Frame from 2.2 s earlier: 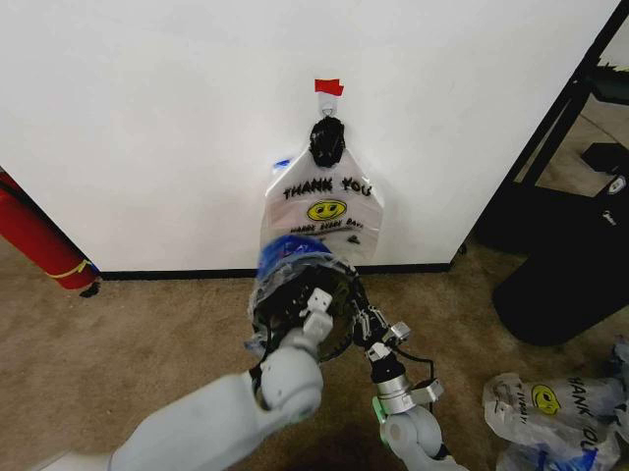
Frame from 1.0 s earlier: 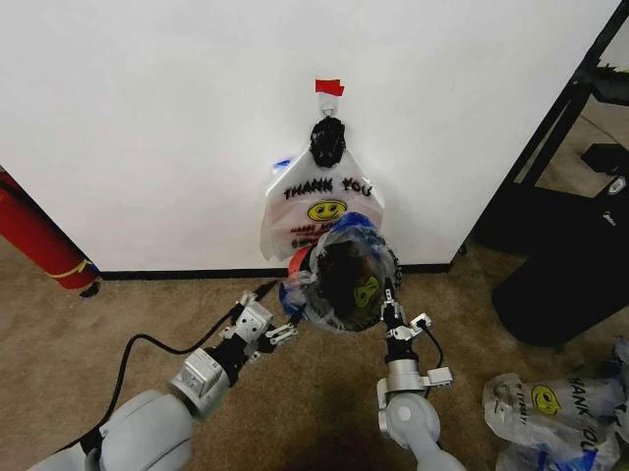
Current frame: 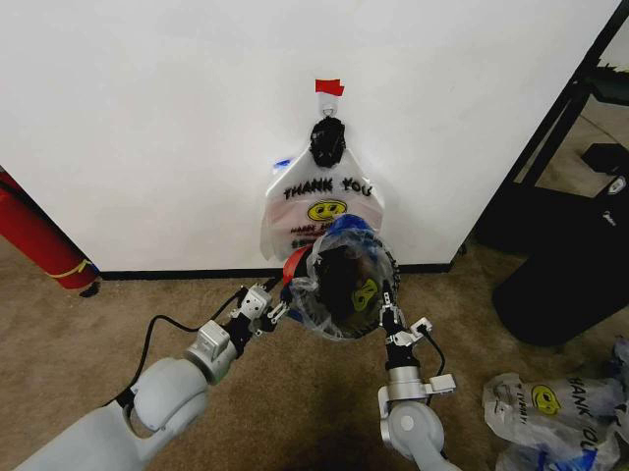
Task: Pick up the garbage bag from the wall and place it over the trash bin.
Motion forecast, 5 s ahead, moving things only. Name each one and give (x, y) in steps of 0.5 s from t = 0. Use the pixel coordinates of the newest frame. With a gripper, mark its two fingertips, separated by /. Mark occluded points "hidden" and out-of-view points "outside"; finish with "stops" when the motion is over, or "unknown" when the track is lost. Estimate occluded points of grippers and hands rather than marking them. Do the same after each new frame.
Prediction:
translucent smiley garbage bag with blue handles: (341, 279) (335, 279) (335, 280) (337, 279) (333, 292) (324, 304) (312, 309) (302, 314) (300, 315) (298, 317) (307, 318)
red trash bin with black rim: (340, 282) (337, 283) (336, 284) (340, 283) (335, 294) (327, 304) (315, 310) (306, 316) (305, 317) (303, 319) (311, 317)
robot's left gripper: (283, 277)/(294, 286) (273, 287)/(273, 287) (281, 303)/(281, 303) (273, 300)/(285, 314) (254, 222)/(288, 255) (270, 230)/(298, 263) (256, 241)/(282, 270) (240, 230)/(267, 256) (251, 234)/(276, 262) (270, 231)/(292, 267) (256, 209)/(290, 233)
robot's right gripper: (386, 284)/(385, 284) (383, 286)/(383, 286) (379, 287)/(379, 287) (385, 286)/(385, 286) (386, 289)/(386, 289) (371, 292)/(370, 292) (363, 290)/(362, 290) (352, 296)/(351, 296) (349, 301)/(348, 301) (345, 305)/(345, 305) (353, 306)/(353, 306)

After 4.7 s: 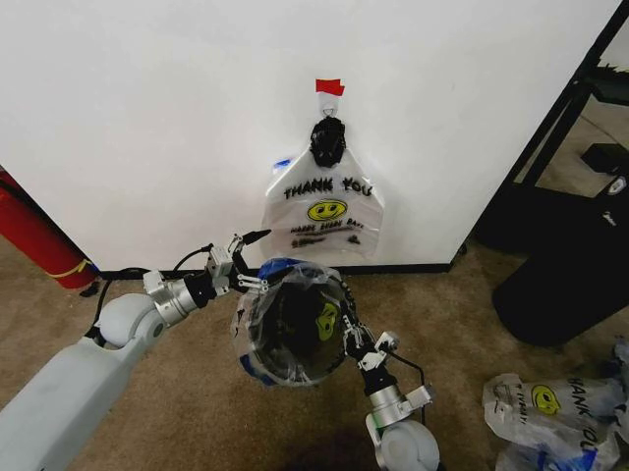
translucent smiley garbage bag with blue handles: (293, 322) (316, 316) stops
red trash bin with black rim: (298, 322) (319, 314) stops
robot's left gripper: (269, 233)/(290, 267) (275, 241)/(316, 267) (280, 259)/(320, 288) (279, 264)/(319, 293) (279, 269)/(319, 298) (277, 274)/(317, 303) (280, 278)/(319, 306) (279, 282)/(318, 310) (280, 280)/(319, 305) (279, 283)/(318, 308) (310, 308)/(345, 327)
robot's right gripper: (343, 305)/(343, 305) (360, 305)/(360, 305) (361, 303)/(357, 300) (370, 311)/(353, 300) (381, 323)/(356, 306) (369, 308)/(347, 297) (378, 304)/(363, 303) (377, 301)/(364, 289) (369, 319)/(354, 295) (371, 317)/(354, 301) (368, 310)/(352, 297)

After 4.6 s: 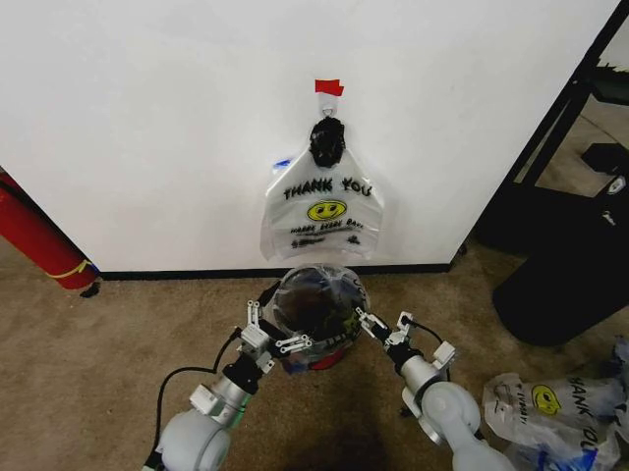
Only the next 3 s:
robot's left gripper: (281, 285)/(320, 309) (313, 311)/(349, 330) (303, 311)/(339, 328) (305, 320)/(339, 337) (298, 279)/(339, 298) (222, 221)/(270, 228) (209, 225)/(257, 234)
robot's right gripper: (371, 314)/(354, 302) (368, 311)/(351, 298) (369, 310)/(352, 297) (370, 305)/(357, 289) (374, 264)/(355, 270) (447, 252)/(399, 260) (449, 273)/(402, 275)

